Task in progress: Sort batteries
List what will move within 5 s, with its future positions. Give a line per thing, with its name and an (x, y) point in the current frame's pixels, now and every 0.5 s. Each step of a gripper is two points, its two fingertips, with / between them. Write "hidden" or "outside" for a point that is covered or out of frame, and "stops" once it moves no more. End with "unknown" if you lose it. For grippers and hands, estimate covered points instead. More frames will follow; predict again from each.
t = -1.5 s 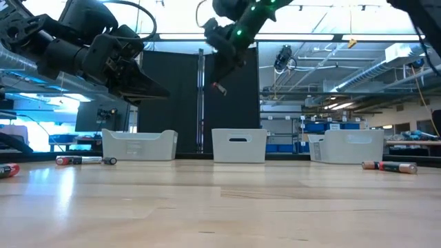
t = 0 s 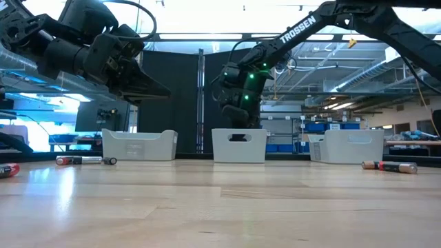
robot's left gripper: (169, 94)/(169, 93) (169, 94)/(169, 93) (169, 94)/(169, 93) (171, 96)/(171, 95) (174, 106)/(174, 106) (183, 78)/(183, 78) (167, 92)/(167, 92) (106, 116)/(106, 116) (94, 138)/(95, 139) (84, 151)/(86, 153) (80, 162)/(81, 164)
robot's right gripper: (235, 142)/(236, 142) (237, 148)/(238, 148) (232, 143)/(235, 142) (242, 118)/(242, 118) (249, 98)/(249, 98) (243, 104)/(243, 104) (232, 94)/(232, 94) (230, 89)/(230, 89) (234, 96)/(234, 96) stops

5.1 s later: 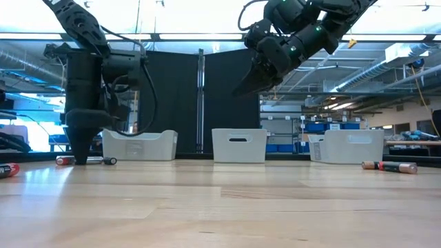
silver battery: (90, 161) (129, 124) (169, 88) (204, 55) (217, 36) (219, 33) (223, 31) (249, 50) (279, 74) (310, 103) hidden
black and copper battery: (110, 161) (121, 161) (133, 161) (146, 160) (163, 160) (181, 160) (197, 159) (203, 159) (207, 159) stops
robot's left gripper: (80, 163)/(81, 164) (86, 155)/(87, 155) (177, 100)/(178, 98) (210, 48)/(210, 45) (220, 32)/(220, 28) (222, 32)/(222, 28) (226, 29)/(225, 25) (231, 36)/(231, 31) (228, 55)/(229, 48) (208, 77)/(208, 74) (199, 95)/(199, 95)
robot's right gripper: (234, 95)/(234, 95) (233, 94)/(233, 94) (242, 87)/(242, 87) (229, 37)/(228, 45) (224, 13)/(223, 28) (222, 12)/(221, 19) (222, 12)/(221, 21) (222, 17)/(221, 22) (247, 35)/(247, 39) (304, 101)/(307, 102) (323, 139)/(326, 139)

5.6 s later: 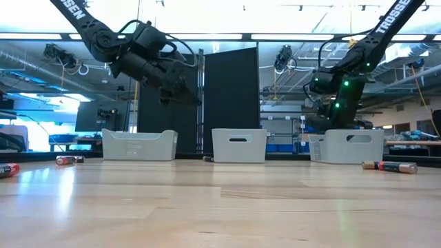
red and silver battery: (397, 167) (397, 167) (397, 167) (397, 167) (397, 167) (397, 167) (397, 167) (397, 167) (353, 127) (279, 99) (243, 126)
black and copper battery: (400, 168) (400, 168) (400, 168) (400, 168) (400, 168) (400, 168) (400, 168) (396, 168) (384, 168) (373, 169) (374, 168)
robot's left gripper: (200, 102)/(201, 102) (203, 96)/(203, 96) (209, 77)/(209, 77) (209, 77)/(209, 76) (209, 77)/(209, 77) (209, 77)/(209, 77) (208, 80)/(208, 80) (208, 80)/(208, 80) (208, 79)/(208, 79) (196, 80)/(196, 80) (195, 82)/(195, 82)
robot's right gripper: (330, 152)/(334, 152) (328, 146)/(335, 146) (321, 108)/(322, 108) (349, 111)/(350, 113) (399, 120)/(398, 123) (412, 152)/(411, 154) (413, 161)/(411, 162) (415, 174)/(413, 173) (394, 145)/(393, 146) (277, 90)/(277, 90) (246, 129)/(247, 129)

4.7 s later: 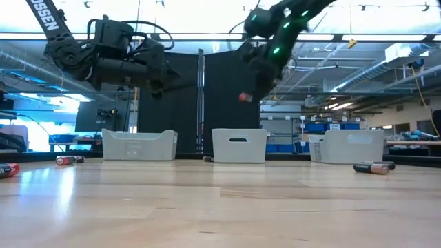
red and silver battery: (249, 98) (243, 126) hidden hidden hidden hidden hidden hidden hidden hidden hidden
black and copper battery: (371, 169) (377, 168) (385, 168) (396, 168) (407, 168) (419, 167) (430, 167) (440, 168) (434, 167) (432, 167) (429, 167)
robot's left gripper: (195, 82)/(195, 82) (195, 82)/(195, 82) (195, 83)/(195, 83) (195, 83)/(195, 83) (195, 83)/(195, 82) (195, 82)/(195, 82) (195, 83)/(195, 83) (195, 83)/(195, 83) (197, 74)/(197, 74) stops
robot's right gripper: (254, 103)/(255, 103) (248, 143)/(249, 143) (248, 156)/(249, 156) (248, 141)/(249, 140) (259, 121)/(259, 121) (353, 123)/(354, 124) outside outside (418, 139)/(418, 139) (435, 159)/(439, 155) outside

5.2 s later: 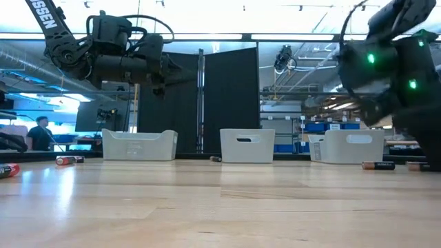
black and copper battery: (427, 167) (287, 87) (243, 63) (238, 54) (238, 53) (238, 47) (211, 55) (171, 91) (143, 129) hidden hidden
robot's left gripper: (197, 76)/(197, 76) (200, 63)/(200, 63) (212, 45)/(211, 40) (224, 44)/(223, 35) (245, 48)/(244, 39) (246, 44)/(245, 41) (223, 41)/(223, 39) (166, 99)/(167, 98) (145, 134)/(146, 134) (144, 153)/(145, 153) (143, 156)/(144, 156)
robot's right gripper: outside (290, 90)/(290, 92) (241, 69)/(242, 70) (238, 60)/(238, 62) (238, 60)/(238, 61) (238, 59)/(238, 61) (244, 82)/(247, 85) (250, 94)/(251, 95) (252, 97)/(252, 97) stops

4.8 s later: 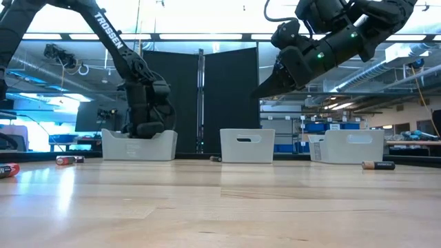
robot's left gripper: (143, 156)/(144, 156) (145, 154)/(147, 154) (155, 132)/(158, 133) (161, 112)/(164, 112) (116, 106)/(117, 103) (76, 94)/(74, 88) outside outside outside outside (51, 149)/(51, 149)

